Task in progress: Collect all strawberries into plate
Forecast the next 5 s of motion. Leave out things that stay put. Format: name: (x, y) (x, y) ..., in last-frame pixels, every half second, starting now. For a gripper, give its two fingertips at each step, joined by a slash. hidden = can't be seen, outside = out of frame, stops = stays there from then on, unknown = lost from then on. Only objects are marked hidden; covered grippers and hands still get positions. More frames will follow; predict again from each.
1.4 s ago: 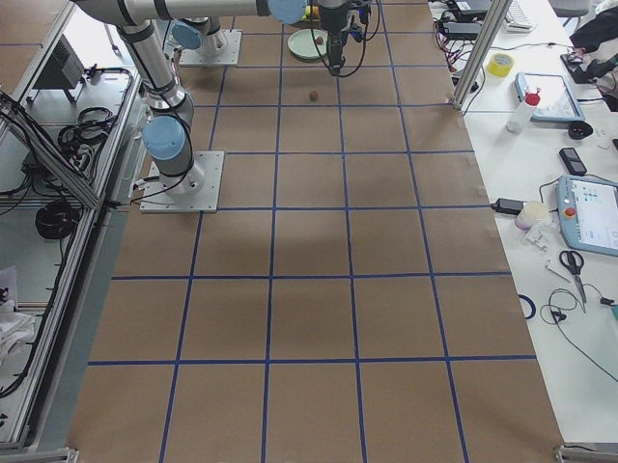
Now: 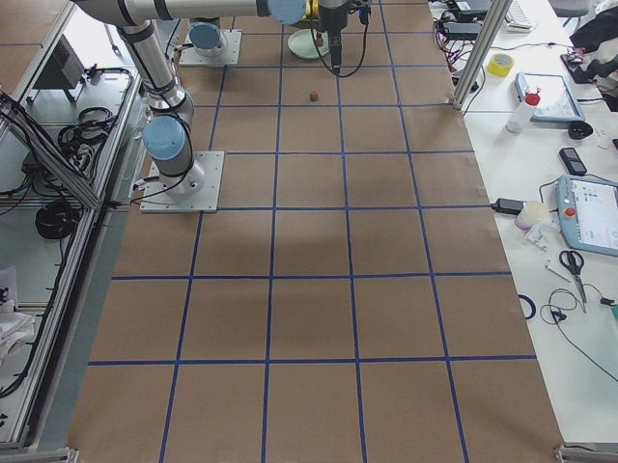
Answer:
red strawberry: (313, 95) (313, 95) (313, 95) (313, 95) (313, 95) (313, 95) (313, 95) (314, 92) (317, 86) (319, 81) (318, 65)
robot's left gripper: (315, 34)/(315, 39) (317, 32)/(319, 43) (312, 50)/(320, 61) (307, 62)/(319, 72) (307, 75)/(322, 85) (306, 82)/(321, 93) (305, 87)/(319, 97) (305, 91)/(317, 99) (307, 94)/(314, 99) (315, 85)/(319, 89) (323, 55)/(325, 60)

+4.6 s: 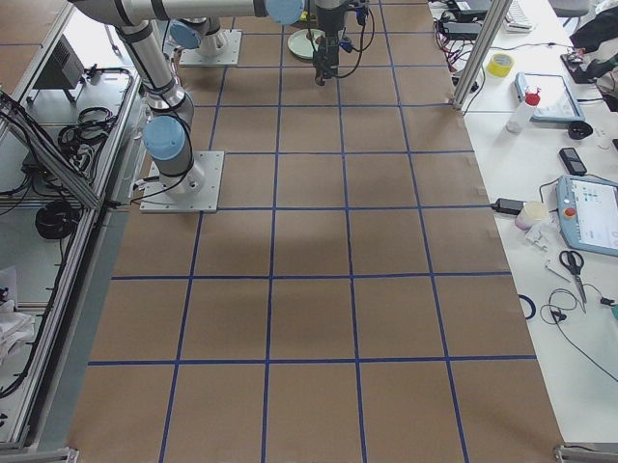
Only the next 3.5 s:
red strawberry: (320, 80) (318, 63) (316, 46) (307, 41) (298, 45) stops
robot's left gripper: (316, 82)/(320, 86) (323, 52)/(325, 57) (315, 37)/(315, 42) (311, 30)/(311, 40) (325, 11)/(327, 23) outside outside outside

